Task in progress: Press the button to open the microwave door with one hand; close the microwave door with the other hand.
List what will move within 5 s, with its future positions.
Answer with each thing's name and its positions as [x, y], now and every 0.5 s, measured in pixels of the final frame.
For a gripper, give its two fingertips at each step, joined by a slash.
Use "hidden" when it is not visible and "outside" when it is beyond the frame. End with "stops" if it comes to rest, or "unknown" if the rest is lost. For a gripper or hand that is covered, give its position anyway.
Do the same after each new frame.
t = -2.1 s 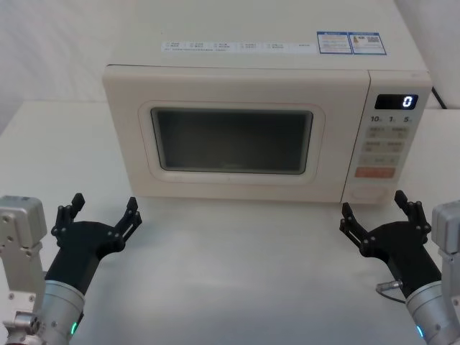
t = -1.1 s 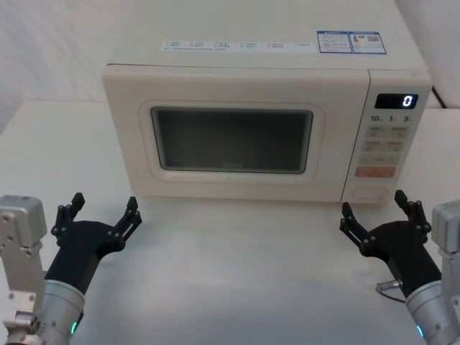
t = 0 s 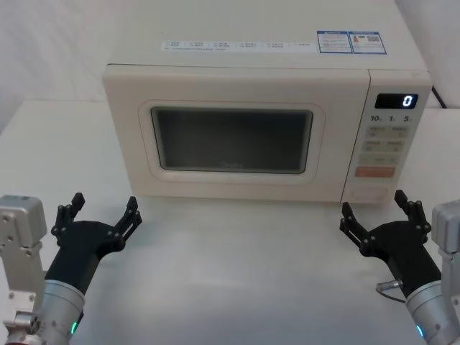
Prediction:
right gripper: [346, 204]/[399, 192] [354, 201]/[390, 193] [366, 199]/[381, 196] [372, 198]/[377, 198] [371, 200]/[377, 199] [370, 206]/[376, 205] [366, 208]/[372, 208] [364, 205]/[370, 204] [365, 201]/[371, 200] [367, 195]/[372, 194] [367, 190]/[373, 189]

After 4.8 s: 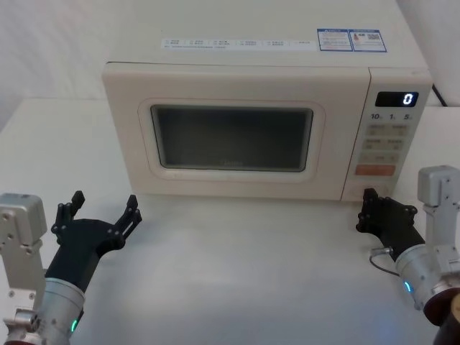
cream microwave door with window: [236, 133] [236, 133] [236, 133] [236, 133] [229, 156] [187, 197] [141, 205] stops
right gripper: [367, 190]/[372, 190] [367, 190]/[373, 189] [368, 189]/[373, 188] [368, 188]/[374, 188] [367, 188]/[373, 187] [368, 190]/[374, 189] [373, 197]/[379, 196] [377, 206]/[385, 204] [373, 207]/[395, 198] [364, 211]/[401, 193] [360, 215]/[402, 193]

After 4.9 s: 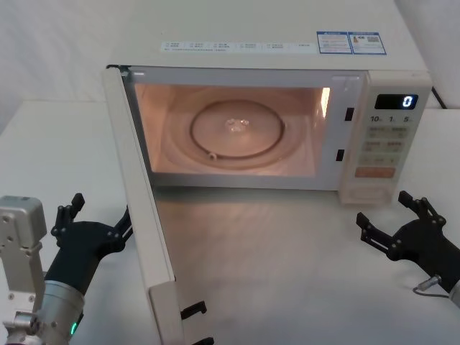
left gripper: [80, 196]/[132, 199] [80, 196]/[132, 199] [80, 196]/[132, 199] [80, 196]/[132, 199] [80, 195]/[132, 199] [80, 195]/[132, 198] [80, 195]/[132, 198] [80, 195]/[132, 198] [80, 195]/[132, 198] [88, 194]/[124, 197] [98, 197]/[112, 198]

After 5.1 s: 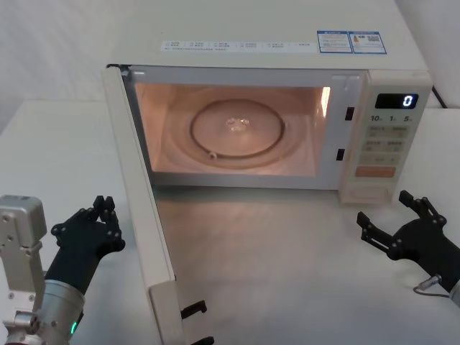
cream microwave door with window: [143, 205] [143, 205] [143, 205] [143, 205] [143, 205] [143, 205] [173, 200] [217, 187] [235, 160] [237, 154] [237, 151]
left gripper: [101, 198]/[109, 198] [101, 198]/[108, 199] [88, 198]/[94, 199] [54, 193]/[60, 194] [46, 181]/[54, 184] [77, 174]/[84, 178] [131, 166]/[137, 171] [183, 156]/[189, 160] [200, 144]/[206, 149] [208, 126]/[214, 130] [213, 112]/[219, 115]

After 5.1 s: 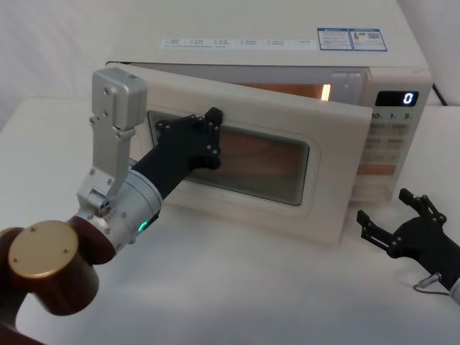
cream microwave door with window: [237, 151] [238, 146] [238, 142] [238, 139] [238, 138] [237, 136] stops
left gripper: [213, 109]/[220, 113] [221, 103]/[228, 106] [233, 99]/[240, 102] [239, 97]/[245, 100] [237, 96]/[244, 99] [236, 95]/[243, 99] [236, 93]/[242, 97] [234, 90]/[240, 93] [231, 97]/[237, 100] [218, 129]/[228, 133] [176, 150]/[202, 158]

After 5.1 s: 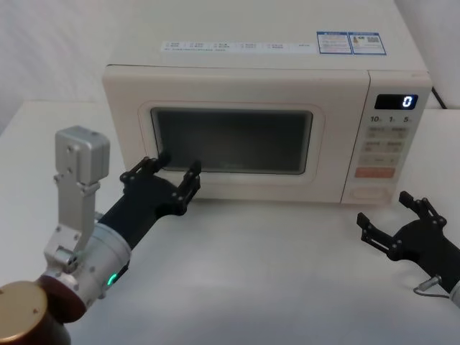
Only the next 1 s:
left gripper: [166, 154]/[196, 163] [135, 172]/[183, 185] [117, 186]/[166, 197]

